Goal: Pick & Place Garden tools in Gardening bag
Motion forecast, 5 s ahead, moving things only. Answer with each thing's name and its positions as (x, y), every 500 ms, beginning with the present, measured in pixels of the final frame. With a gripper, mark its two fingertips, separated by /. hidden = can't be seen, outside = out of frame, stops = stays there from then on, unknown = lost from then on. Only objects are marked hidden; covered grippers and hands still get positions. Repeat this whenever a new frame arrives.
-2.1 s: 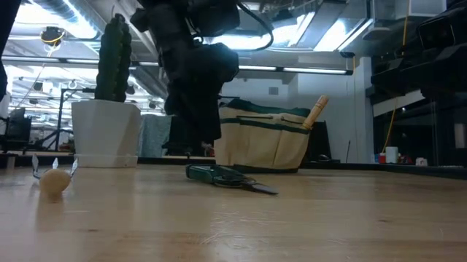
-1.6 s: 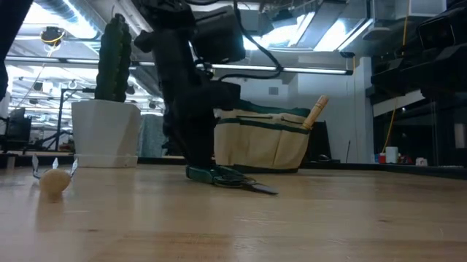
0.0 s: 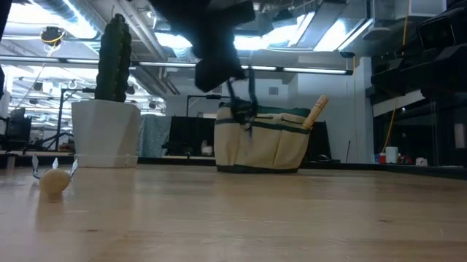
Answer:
green pruning shears: (242, 100) (251, 80) (247, 82) (250, 81) (249, 85) (251, 100) (253, 82) (234, 80) (207, 79) (181, 85) (159, 123)
canvas gardening bag: (262, 138) (262, 138) (261, 138) (261, 138) (263, 138) (269, 137) (274, 141) stops
wooden-handled garden tool: (305, 128) (305, 128) (304, 128) (303, 128) (302, 131) (293, 150) (246, 167) stops
robot's left gripper: (243, 76)/(243, 76) (250, 52)/(250, 52) (248, 58)/(248, 58) (253, 57)/(253, 57) (252, 60)/(252, 60) (256, 72)/(256, 72) (256, 54)/(256, 55) (247, 53)/(247, 53) (231, 67)/(231, 67) (200, 74)/(200, 74) (180, 117)/(180, 117)

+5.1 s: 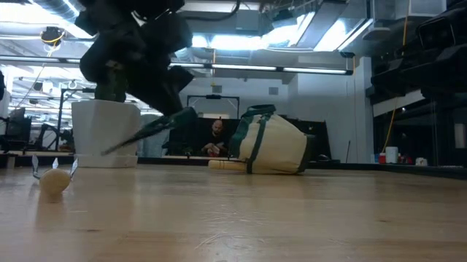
green pruning shears: (156, 128) (138, 160) (142, 166) (142, 178) stops
robot's left gripper: (180, 119)/(179, 119) (165, 151)/(164, 151) (167, 155)/(165, 155) (175, 150)/(171, 150) (189, 143)/(181, 141) (209, 127)/(205, 126) (208, 127)/(209, 127) stops
robot's right gripper: (400, 68)/(372, 74) (400, 70)/(372, 75) (401, 71)/(372, 77) (401, 71)/(372, 77) (402, 57)/(374, 72) outside/(372, 24) outside/(371, 13) (349, 46)/(340, 61) (307, 66)/(307, 77) (286, 96)/(286, 97) (275, 121)/(276, 115)

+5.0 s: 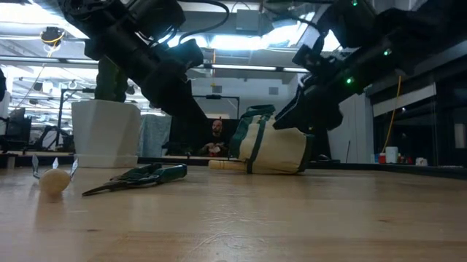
canvas gardening bag: (271, 143) (272, 143) (284, 137) (296, 131) (281, 104) (277, 91) (276, 93) (275, 102) (255, 120) (243, 128) (245, 126)
wooden-handled garden tool: (246, 167) (247, 167) (256, 152) (266, 136) (256, 79) (250, 71) (245, 75) (242, 82) (220, 100) (216, 107) (232, 104)
robot's left gripper: (208, 127)/(209, 127) (208, 127)/(209, 127) (208, 127)/(209, 127) (208, 127)/(208, 128) (230, 94)/(230, 99) (237, 87)/(233, 89) (240, 78)/(240, 78) (237, 88)/(237, 88) (225, 89)/(225, 89) (221, 91)/(221, 91) (226, 87)/(226, 87)
robot's right gripper: (274, 122)/(276, 115) (275, 139)/(276, 132) (275, 126)/(275, 126) (301, 102)/(301, 102) (311, 55)/(311, 55) (315, 39)/(315, 39) (312, 44)/(312, 44) (310, 59)/(309, 63) (314, 73)/(311, 94) (316, 76)/(311, 97) (289, 61)/(284, 77)

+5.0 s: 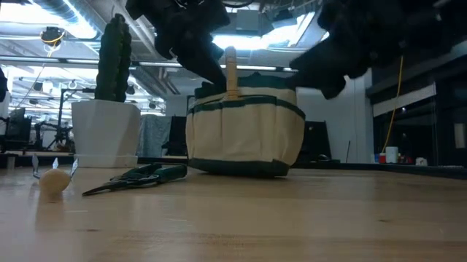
green pruning shears: (142, 178) (142, 178) (142, 178) (142, 178) (142, 178) (138, 176) (119, 173) (112, 147) (146, 100) (184, 80) (215, 48)
wooden-handled garden tool: (232, 104) (225, 111) stops
hand rake with wooden handle: (55, 177) (55, 177) (55, 177) (55, 177) (55, 177) (55, 177) (37, 174) (11, 168) stops
robot's left gripper: (226, 87)/(226, 87) (232, 82)/(228, 80) (234, 69)/(230, 65) (208, 34)/(202, 24) (149, 95)/(151, 86) (144, 158)/(153, 155) (138, 178)/(143, 179) (140, 154)/(140, 154) (168, 80)/(169, 79) (194, 61)/(196, 61) (231, 28)/(232, 27)
robot's right gripper: (289, 61)/(284, 77) (287, 52)/(282, 68) (291, 49)/(283, 67) (293, 53)/(284, 68) (292, 55)/(283, 68) stops

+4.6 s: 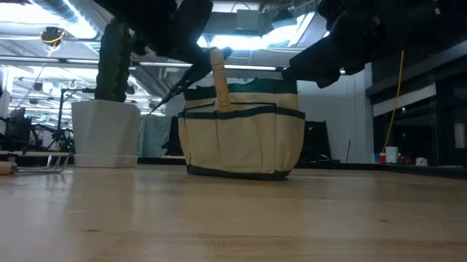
green pruning shears: (191, 76) (221, 41) (218, 42) (214, 35) (213, 25) (212, 20) (207, 20) (185, 3) (189, 10) (189, 10) (180, 23)
robot's left gripper: (205, 62)/(206, 62) (233, 25)/(234, 24) (225, 32)/(226, 31) (219, 25)/(221, 25) (223, 2)/(224, 2) (219, 1)/(221, 1) outside outside outside outside outside
robot's right gripper: (289, 58)/(281, 69) (288, 57)/(281, 69) (287, 53)/(280, 65) outside/(265, 2) outside outside outside outside outside outside outside

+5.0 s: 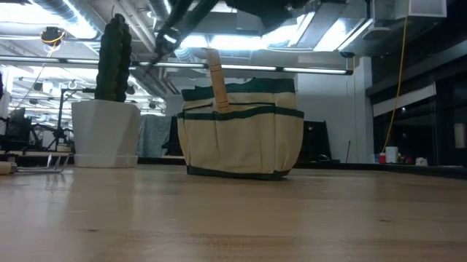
green pruning shears: (180, 23) (169, 16) (180, 44) (191, 59) (196, 85) (192, 105) (173, 117) (153, 129) (140, 145) (128, 163) (120, 173)
canvas gardening bag: (241, 130) (241, 130) (241, 130) (241, 130) (241, 130) (238, 129) (226, 126) (215, 124) (202, 128) (188, 133) (180, 136)
wooden-handled garden tool: (223, 111) (223, 111) (223, 111) (223, 111) (224, 112) (219, 118) (205, 134) (191, 150) (179, 160) (167, 170) (161, 175)
robot's left gripper: outside outside outside (183, 14)/(178, 12) (195, 45)/(191, 45) (200, 66)/(196, 66) (201, 71)/(193, 70) (199, 37)/(190, 27) (186, 42)/(175, 32) (155, 46)/(137, 36) (126, 51)/(105, 46)
robot's right gripper: outside outside outside outside outside outside outside outside outside outside (209, 32)/(215, 44)

